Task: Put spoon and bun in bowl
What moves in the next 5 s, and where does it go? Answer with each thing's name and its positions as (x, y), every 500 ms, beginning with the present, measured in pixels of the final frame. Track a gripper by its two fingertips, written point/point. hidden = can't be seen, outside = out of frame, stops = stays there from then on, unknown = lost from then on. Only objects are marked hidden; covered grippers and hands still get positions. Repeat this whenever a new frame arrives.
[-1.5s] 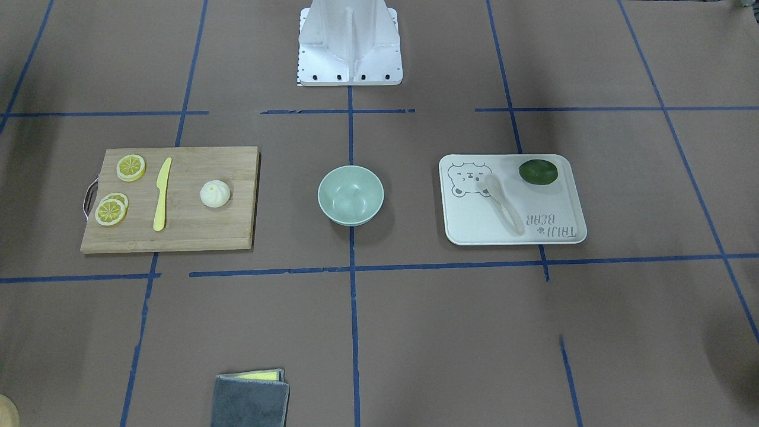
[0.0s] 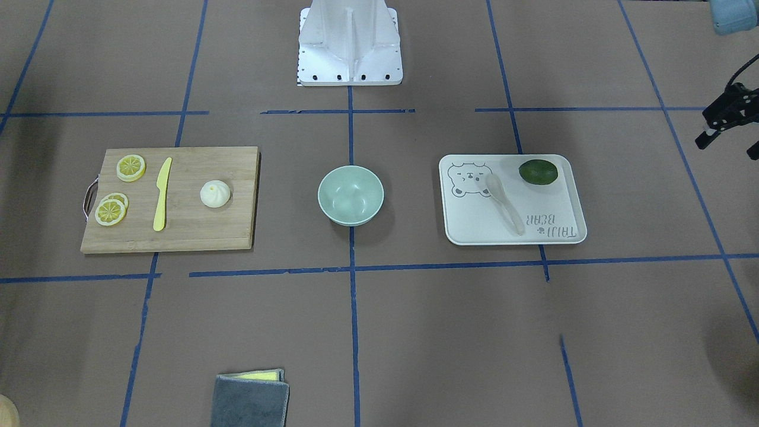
white spoon: (504, 203) (504, 203) (504, 203) (504, 203) (504, 203) (504, 203) (503, 203) (494, 202) (464, 200) (431, 201) (386, 215)
robot's left gripper: (749, 159)/(700, 148) (647, 176)/(604, 172) (560, 202)/(520, 205) (532, 212)/(494, 216) (528, 213)/(492, 218) (523, 212)/(491, 217) (515, 213)/(495, 215) (504, 213)/(501, 214) (490, 202)/(487, 203) (427, 206)/(424, 207) (384, 220)/(381, 220)
robot's right gripper: outside outside outside outside (12, 192)/outside (31, 190)/outside (34, 190)/outside (42, 191)/outside (96, 198)/(47, 202) (180, 202)/(133, 204) (218, 196)/(172, 197)

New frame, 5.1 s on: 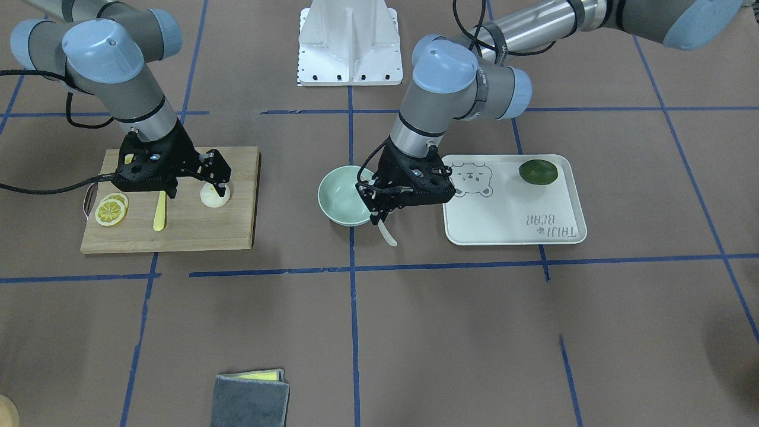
white spoon: (377, 217) (368, 213) (359, 210) (356, 209) (356, 209) (356, 209) (356, 209) (356, 209) (356, 209) (353, 211) (347, 213)
round white bun: (215, 193) (215, 193) (215, 193) (215, 193) (220, 192) (243, 185) (266, 178) (314, 182) (341, 186) (353, 192) (361, 200)
robot's left gripper: (377, 221)/(374, 221) (368, 217)/(362, 218) (380, 213)/(352, 216) (403, 205)/(362, 208) (438, 206)/(394, 210) (516, 222)/(465, 225) (634, 228)/(575, 222) (727, 228)/(661, 219) outside/(715, 214) outside/(754, 204) outside
robot's right gripper: (221, 195)/(176, 197) (230, 193)/(186, 195) (232, 194)/(188, 196) (236, 198)/(193, 199) (226, 200)/(209, 201) (228, 188)/(221, 188) (264, 178)/(258, 178) (319, 188)/(314, 188) (345, 189)/(336, 190) (368, 184)/(332, 184) (364, 188)/(318, 188)

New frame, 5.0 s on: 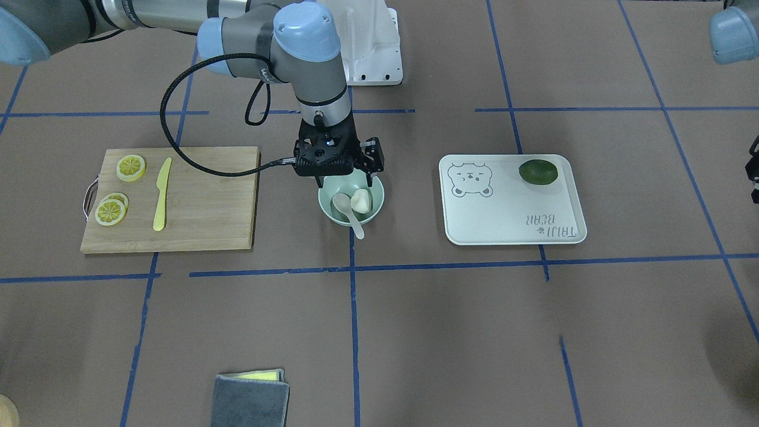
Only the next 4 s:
robot's right gripper: (367, 186)/(322, 187) (291, 189)/(242, 191) (140, 169)/(85, 176) outside outside outside outside stops

